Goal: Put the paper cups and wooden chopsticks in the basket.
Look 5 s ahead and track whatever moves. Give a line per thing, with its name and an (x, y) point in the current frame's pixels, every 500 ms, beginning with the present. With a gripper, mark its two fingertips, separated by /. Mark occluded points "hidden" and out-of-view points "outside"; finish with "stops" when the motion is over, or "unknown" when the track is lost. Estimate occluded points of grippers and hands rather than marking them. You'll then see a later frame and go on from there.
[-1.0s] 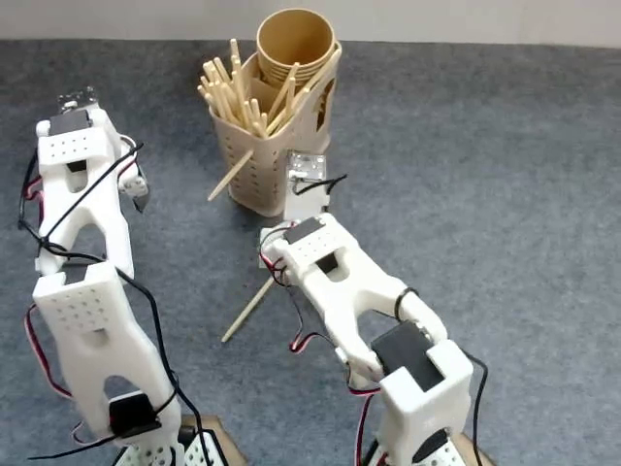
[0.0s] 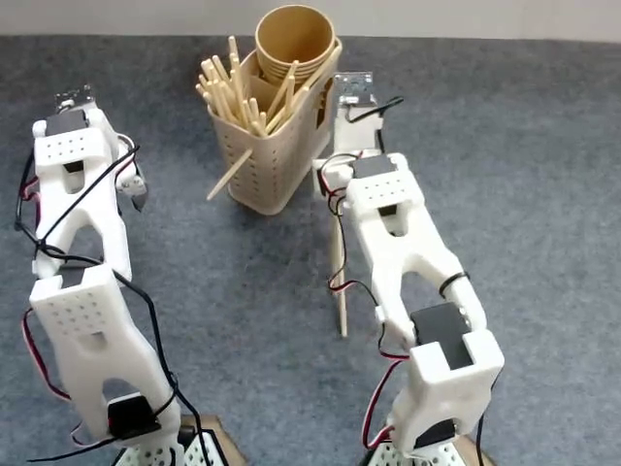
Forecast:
wooden chopstick: (340, 266) (347, 267) (355, 269) (351, 239) (299, 82) (259, 24) (242, 40) (249, 76) (265, 108) stops
left gripper: (116, 215)/(140, 211) (116, 215)/(140, 211) (116, 215)/(140, 211) (116, 215)/(140, 211) (116, 215)/(140, 211) (116, 215)/(140, 211) (116, 215)/(140, 211) (116, 215)/(140, 211) (102, 189)/(124, 183) (54, 140)/(77, 132) (45, 163)/(70, 158)
right gripper: (335, 221)/(344, 220) (341, 229)/(351, 228) (347, 237)/(358, 236) (341, 214)/(354, 213) (287, 69)/(304, 67) (239, 5)/(264, 3) (220, 21)/(242, 17) (224, 46)/(247, 34) (271, 38)/(303, 15) (355, 120)/(383, 96) (380, 257)/(395, 250)

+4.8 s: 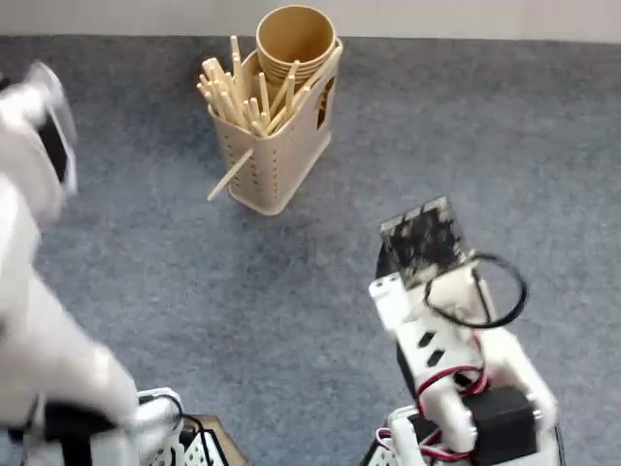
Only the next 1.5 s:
left gripper: (15, 124)/(41, 118) (92, 220)/(114, 218) (155, 302)/(172, 303) (162, 325)/(174, 326)
right gripper: (384, 243)/(400, 236) (375, 278)/(388, 272) (368, 311)/(379, 306) (372, 335)/(383, 330)

